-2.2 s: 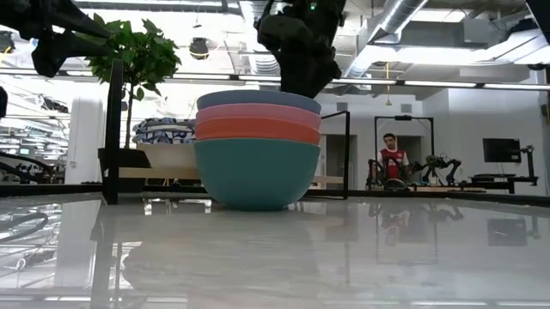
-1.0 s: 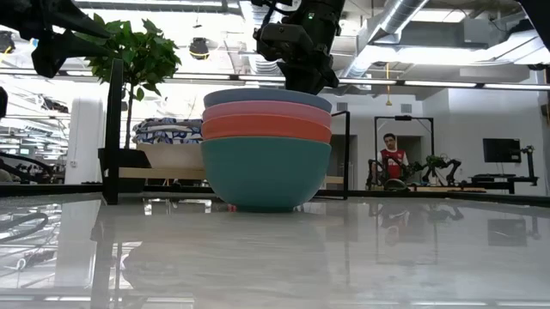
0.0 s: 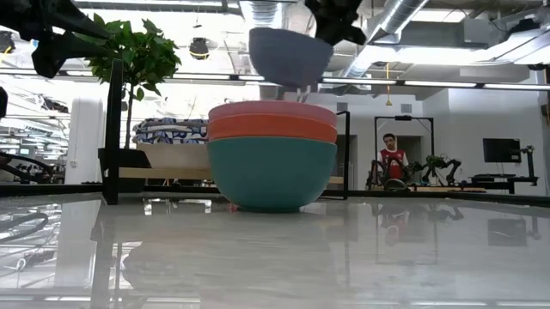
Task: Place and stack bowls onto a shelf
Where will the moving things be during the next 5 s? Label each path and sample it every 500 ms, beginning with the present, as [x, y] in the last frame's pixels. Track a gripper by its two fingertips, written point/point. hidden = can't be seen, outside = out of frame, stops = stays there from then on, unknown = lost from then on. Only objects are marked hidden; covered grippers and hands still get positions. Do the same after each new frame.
robot's right gripper: [314, 58]/[314, 59] [298, 94]/[298, 94] [294, 133]/[294, 133] [296, 136]/[296, 136] [298, 138]/[298, 139] [294, 137]/[297, 139] [296, 100]/[299, 103] [319, 67]/[320, 70] [295, 107]/[299, 113] [291, 133]/[296, 137] [293, 138]/[293, 138]

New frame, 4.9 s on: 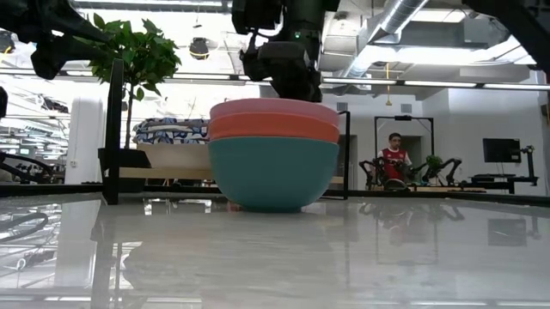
pink bowl: [274, 136] [278, 130] [281, 76] [276, 82] [270, 112] [274, 126] [274, 131] [274, 140] stops
robot's right gripper: [293, 138]/[293, 138] [296, 118]/[296, 118] [302, 74]/[302, 75] [300, 81]/[300, 82] [293, 116]/[294, 116] [298, 127]/[299, 127] [300, 128]/[301, 128] [296, 126]/[299, 127] [293, 124]/[298, 127] [290, 117]/[300, 121] [287, 110]/[287, 110]

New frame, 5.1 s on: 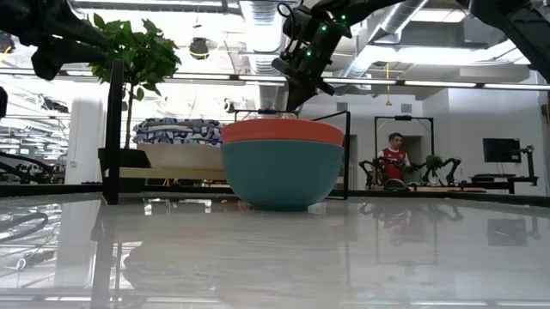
orange bowl: [283, 155] [283, 155] [283, 155] [283, 155] [283, 155] [287, 156] [290, 157] [281, 109] [278, 45] [272, 81] [275, 109]
robot's right gripper: [287, 111]/[288, 111] [285, 133]/[286, 133] [291, 112]/[292, 112] [313, 120]/[316, 124] [301, 146]/[307, 149] [306, 154]/[309, 156] [307, 144]/[308, 144] [297, 120]/[297, 121] [294, 68]/[294, 69] [294, 88]/[295, 89] [299, 117]/[299, 117]

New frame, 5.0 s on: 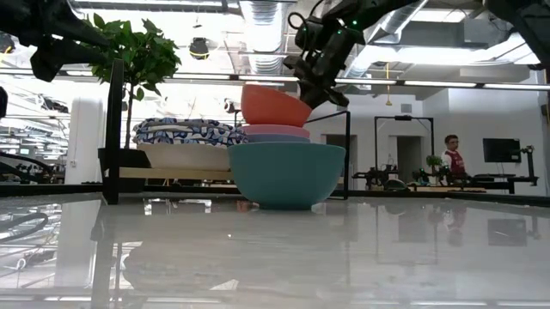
orange bowl: [275, 109] [277, 120] [278, 129] [278, 135] stops
robot's right gripper: [299, 117]/[299, 117] [302, 123]/[303, 123] [301, 122]/[303, 123] [297, 120]/[300, 121] [294, 117]/[300, 121] [298, 112]/[305, 115] [303, 106]/[304, 106] [314, 113]/[314, 113] [313, 112]/[313, 112] [311, 111]/[311, 111] [310, 123]/[311, 123]

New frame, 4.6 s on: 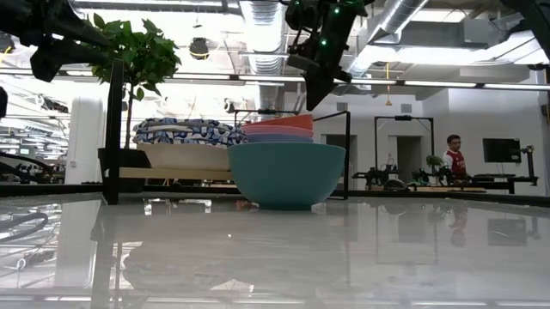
teal bowl: [286, 176] [286, 176] [286, 176] [286, 176] [286, 176] [286, 176] [299, 173] [304, 73] [302, 24] [286, 59] [281, 93]
robot's right gripper: [309, 110]/[310, 110] [308, 121]/[309, 121] [310, 91]/[311, 92] [331, 62]/[334, 67] [325, 106]/[333, 114] [317, 147]/[328, 153] [327, 176]/[331, 177] [323, 119]/[323, 119] [319, 38]/[319, 39] [300, 82]/[301, 82] [300, 108]/[301, 109]

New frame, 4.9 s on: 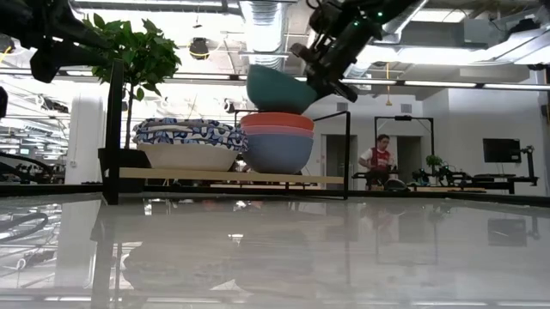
teal bowl: [281, 90] [281, 104] [281, 118] [278, 127] stops
robot's right gripper: [299, 105]/[300, 105] [301, 114]/[302, 115] [300, 113]/[303, 115] [292, 99]/[300, 105] [297, 95]/[297, 95] [301, 99]/[301, 99] [296, 108]/[297, 108] [291, 92]/[293, 93] [287, 106]/[287, 106] [289, 117]/[290, 118] [292, 100]/[294, 101]

